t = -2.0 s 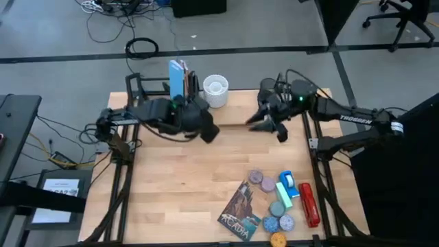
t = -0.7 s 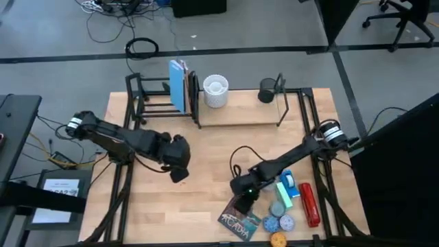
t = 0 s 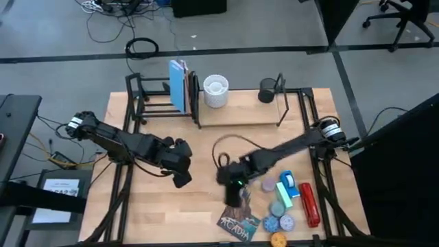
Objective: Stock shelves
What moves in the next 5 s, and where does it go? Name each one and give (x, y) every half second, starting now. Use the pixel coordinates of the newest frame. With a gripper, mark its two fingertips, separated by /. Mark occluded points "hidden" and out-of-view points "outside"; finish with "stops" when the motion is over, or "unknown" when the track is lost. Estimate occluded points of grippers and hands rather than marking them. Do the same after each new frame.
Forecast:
Acadia book: (243, 212) (240, 210) (233, 202) (226, 195) (226, 195) (226, 195) (219, 193) (212, 191) stops
left gripper: (183, 156)/(187, 165) (184, 157)/(188, 166) (185, 161)/(190, 169) (186, 164)/(191, 172) (185, 162)/(191, 169) (188, 169)/(195, 168) (191, 175)/(197, 178) (195, 182)/(200, 187) (199, 185)/(203, 191) stops
right gripper: (231, 185)/(242, 187) (242, 205)/(252, 205) (237, 192)/(247, 192) (234, 181)/(243, 181) (237, 180)/(247, 179) (233, 195)/(243, 193) (231, 198)/(240, 197) (229, 202)/(237, 201) stops

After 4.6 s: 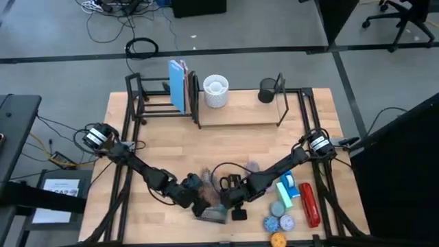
Acadia book: (213, 195) (211, 190) (200, 160) (174, 93) (166, 80) (165, 83) (165, 86) (163, 91) (159, 97) (157, 101) (158, 104)
left gripper: (201, 190)/(204, 194) (198, 187)/(201, 190) (189, 163)/(192, 166) (171, 109)/(174, 110) (164, 90)/(168, 91) (166, 86)/(171, 87) (169, 84)/(176, 86) (177, 89)/(185, 92) (191, 104)/(199, 110) (202, 120)/(209, 128) (201, 126)/(208, 133)
right gripper: (228, 200)/(237, 199) (228, 199)/(236, 199) (227, 197)/(236, 197) (226, 192)/(235, 192) (227, 194)/(236, 193) (228, 195)/(237, 194) (228, 195)/(237, 195) (234, 190)/(243, 190) (247, 176)/(258, 177) (256, 169)/(270, 170) (252, 167)/(265, 168)

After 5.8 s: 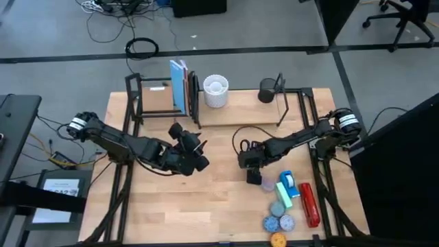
right gripper: (246, 164)/(258, 165) (240, 118)/(252, 121) (233, 101)/(245, 105) (228, 101)/(241, 105) (240, 115)/(247, 122) (259, 148)/(261, 157) (265, 179)/(273, 185) (262, 185)/(274, 185) (254, 157)/(266, 157) (244, 119)/(256, 122) (242, 111)/(251, 116)

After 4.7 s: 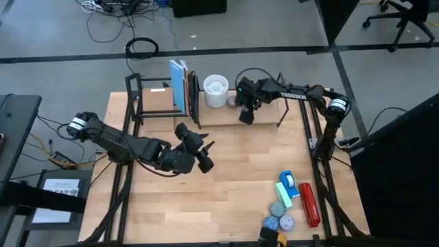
blue patterned round tin: (271, 224) (271, 224) (271, 224) (271, 224) (271, 224) (271, 224) (270, 221) (252, 195) (250, 167) (244, 168) (239, 170)
orange round tin: (278, 240) (278, 240) (278, 240) (278, 240) (278, 240) (277, 238) (274, 234) (256, 205) (250, 184) stops
right gripper: (240, 104)/(252, 108) (244, 116)/(251, 122) (248, 128)/(250, 137) (260, 171)/(265, 180) (276, 235)/(289, 242) (273, 233)/(285, 241) (270, 227)/(281, 237) (252, 200)/(262, 209) (250, 175)/(260, 183) (247, 166)/(257, 174) (244, 158)/(254, 165)

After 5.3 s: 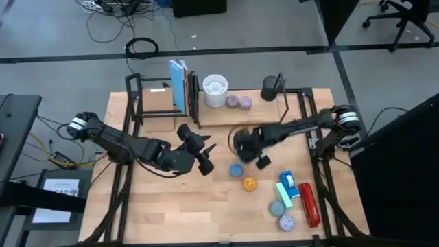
blue patterned round tin: (236, 170) (230, 170) (230, 172) (231, 162) (232, 122) (231, 113) stops
right gripper: (242, 152)/(252, 159) (241, 147)/(255, 146) (227, 171)/(240, 169) (225, 163)/(238, 161) (226, 121)/(239, 122) (225, 111)/(238, 115) (230, 123)/(245, 125) (246, 186)/(252, 197) (246, 191)/(261, 192) (244, 186)/(258, 184) (243, 174)/(256, 174)

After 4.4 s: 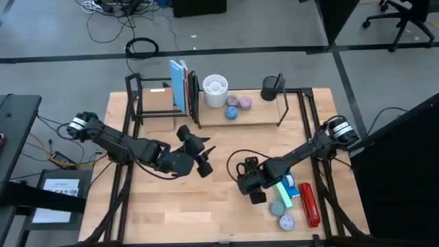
right gripper: (244, 186)/(259, 185) (244, 185)/(257, 184) (241, 130)/(254, 132) (238, 112)/(251, 116) (252, 146)/(262, 150) (264, 180)/(274, 184) (263, 186)/(274, 188) (261, 192)/(274, 192) (259, 194)/(272, 193) (254, 159)/(267, 159) (250, 117)/(263, 120)

